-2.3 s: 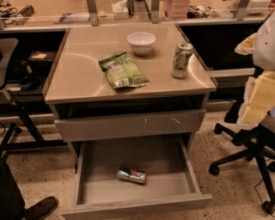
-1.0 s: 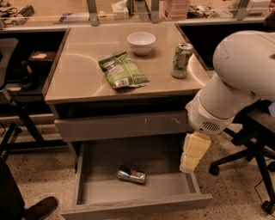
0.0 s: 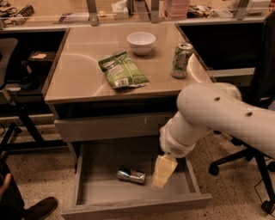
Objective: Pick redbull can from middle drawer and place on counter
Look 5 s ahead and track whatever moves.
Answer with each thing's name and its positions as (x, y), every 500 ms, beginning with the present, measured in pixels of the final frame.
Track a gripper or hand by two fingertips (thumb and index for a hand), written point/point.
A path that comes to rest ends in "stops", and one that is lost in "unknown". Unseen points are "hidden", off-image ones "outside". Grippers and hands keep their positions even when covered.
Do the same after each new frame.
robot gripper: (155, 188)/(161, 130) (151, 193)/(157, 138) (146, 198)/(153, 146) (140, 200)/(149, 152) (132, 196)/(143, 153) (130, 197)/(142, 155) (127, 195)/(139, 154) (127, 192)/(138, 152) (126, 188)/(137, 150) (126, 186)/(137, 150) (128, 190)/(138, 154)
human hand: (9, 174)/(0, 181) (8, 175)/(0, 183) (7, 176)/(0, 184) (6, 177)/(0, 185) outside outside (7, 168)/(0, 177) (12, 172)/(2, 180) (16, 176)/(3, 183) (19, 183)/(3, 189) (22, 187)/(6, 191)

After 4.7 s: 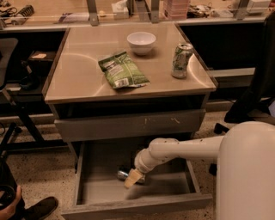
silver and blue Red Bull can: (131, 175) (131, 175) (131, 175) (131, 177) (131, 177) (131, 178) (130, 177) (127, 173) (122, 170) (111, 165) (97, 158)
robot gripper: (127, 187)/(137, 151) (128, 190)/(139, 155) (129, 189)/(140, 157) (130, 182)/(134, 167) (131, 181)/(133, 170) (130, 181)/(133, 171) (129, 180)/(131, 170) (125, 177)/(129, 167) (120, 174)/(124, 163) (109, 170)/(113, 157) (93, 164)/(98, 150)
human hand: (19, 186)/(3, 192) (19, 188)/(4, 192) (9, 190)/(0, 193) (2, 189)/(0, 195) outside outside outside outside outside outside outside

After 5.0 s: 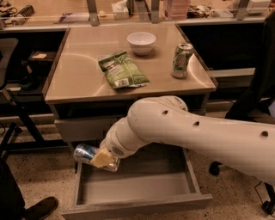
silver and blue Red Bull can: (97, 158) (91, 151) (75, 134) (64, 122) (61, 118) (51, 98) (42, 78) (51, 72) (60, 66) (75, 66) (84, 71)
robot gripper: (93, 164)/(98, 150) (88, 157)/(93, 143) (70, 141)/(76, 126) (60, 129)/(66, 114) (56, 125)/(63, 110) (47, 104)/(53, 89) (37, 82)/(44, 69) (46, 76)/(53, 63) (55, 70)/(62, 57) (71, 69)/(77, 58) (80, 73)/(86, 63)

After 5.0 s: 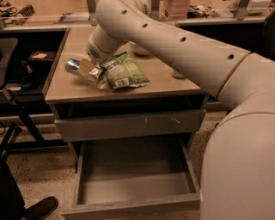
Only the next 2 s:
silver and blue Red Bull can: (84, 71) (83, 77) stops
robot gripper: (80, 73)/(86, 63) (78, 80)/(85, 68) (76, 82)/(83, 70) (77, 82)/(84, 69) (78, 83)/(84, 68)

